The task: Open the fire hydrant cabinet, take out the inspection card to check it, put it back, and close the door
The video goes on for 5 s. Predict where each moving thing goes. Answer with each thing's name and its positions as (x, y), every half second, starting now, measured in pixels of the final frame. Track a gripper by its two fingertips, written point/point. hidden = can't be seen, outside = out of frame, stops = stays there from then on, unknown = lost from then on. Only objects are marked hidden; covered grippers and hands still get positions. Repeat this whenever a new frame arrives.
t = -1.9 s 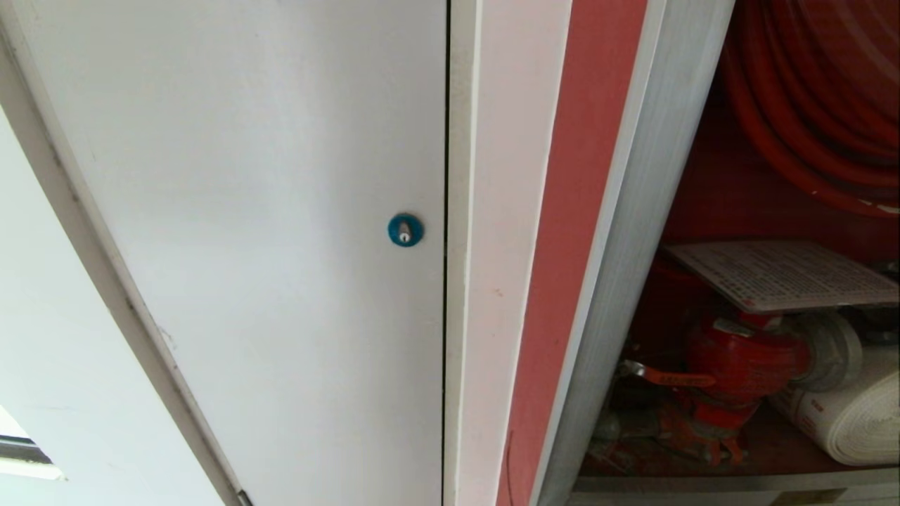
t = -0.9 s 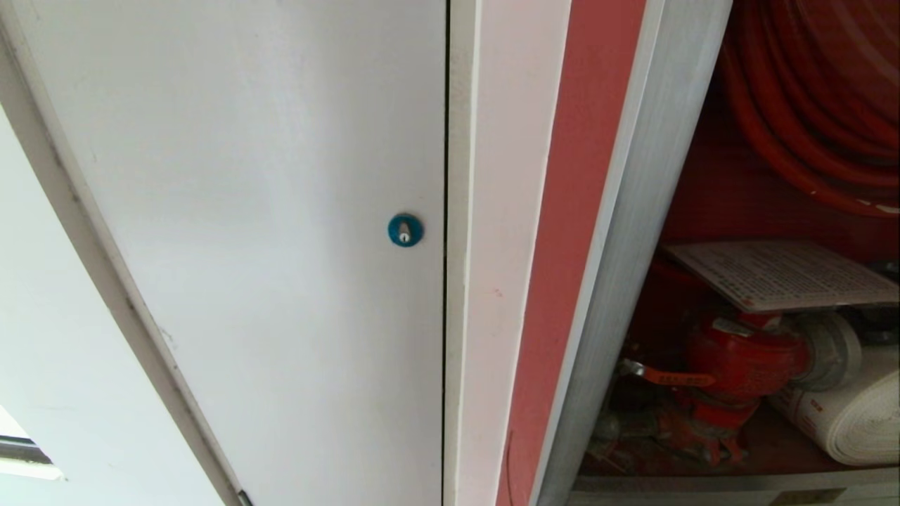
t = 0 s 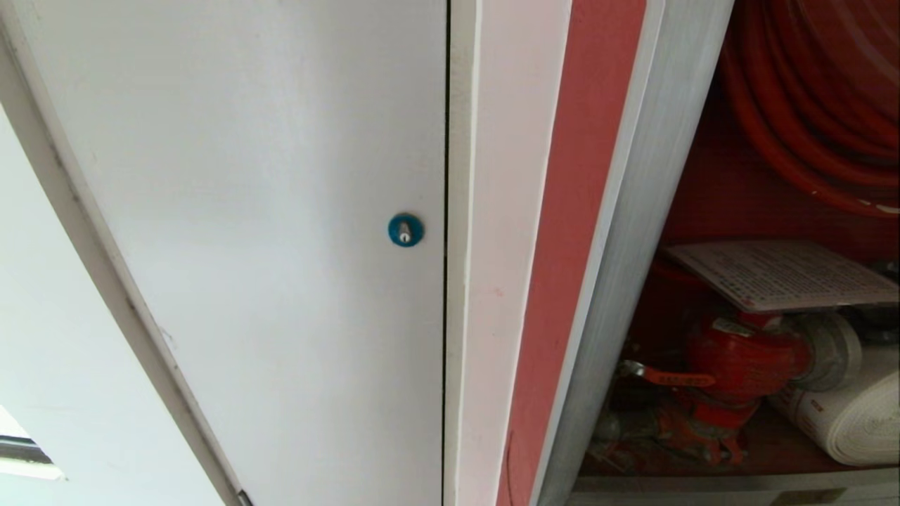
laminated inspection card: (779, 274) (779, 274) (779, 274) (779, 274) (779, 274) (779, 274) (779, 274) (779, 274) (779, 274) (779, 274) (745, 248)

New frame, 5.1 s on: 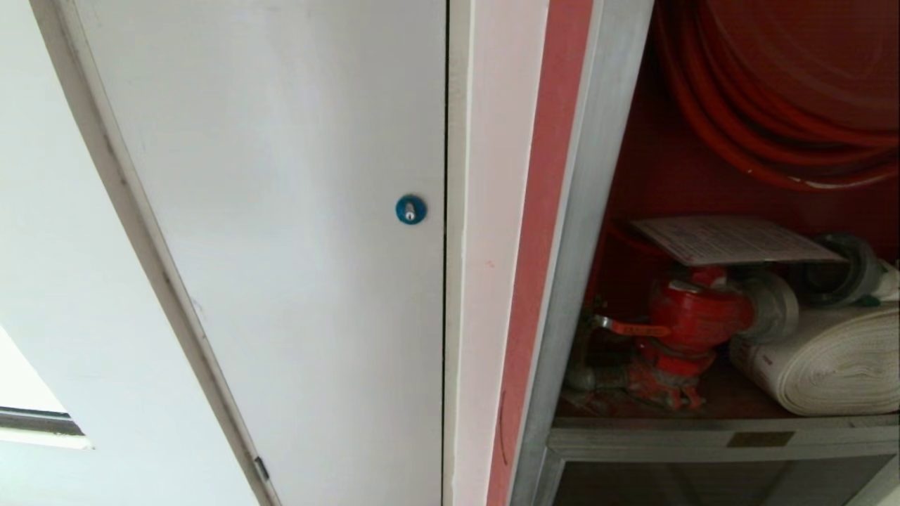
laminated inspection card: (734, 239) (683, 211) (651, 194) (624, 178) (616, 174) stops
frosted glass cabinet door: hidden hidden (877, 329) (862, 280) (856, 260) (852, 245) stops

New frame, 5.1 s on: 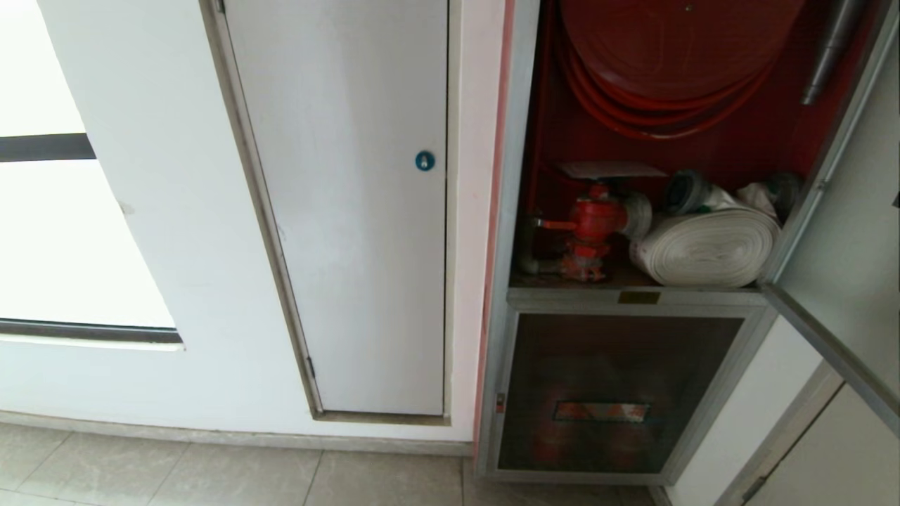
frosted glass cabinet door: (852, 245) (852, 245) (852, 245) (852, 245) (852, 245) (852, 245) (851, 245) (846, 247) (834, 238) (817, 223) (747, 164)

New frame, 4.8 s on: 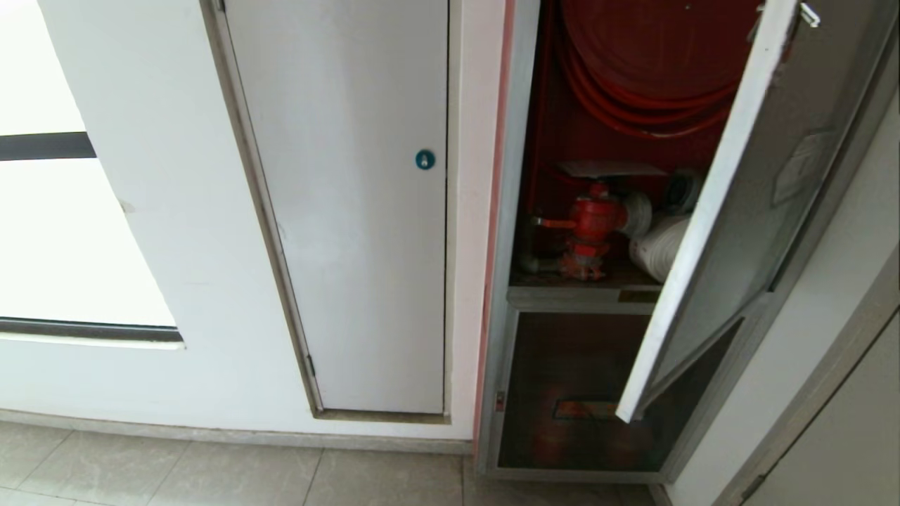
frosted glass cabinet door: (765, 169) (722, 159) stops
black gripper with white tips: outside (885, 266)/(889, 255) (824, 254)/(827, 243) (808, 254)/(810, 243) (792, 254)/(794, 243) (789, 259)/(792, 247) outside outside outside outside outside

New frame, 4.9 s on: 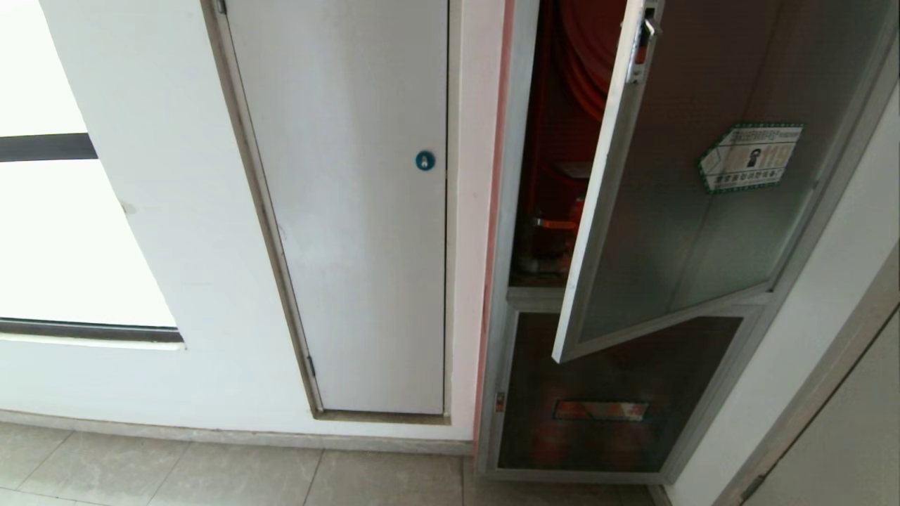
laminated inspection card: (610, 170) (610, 170) (612, 171) (621, 176) (635, 183) (665, 199) (706, 221) (760, 252) (767, 256) stops
frosted glass cabinet door: (716, 156) (716, 156) (718, 157) (738, 167) (760, 180) (795, 233) (831, 389) hidden hidden (865, 468) (865, 468)

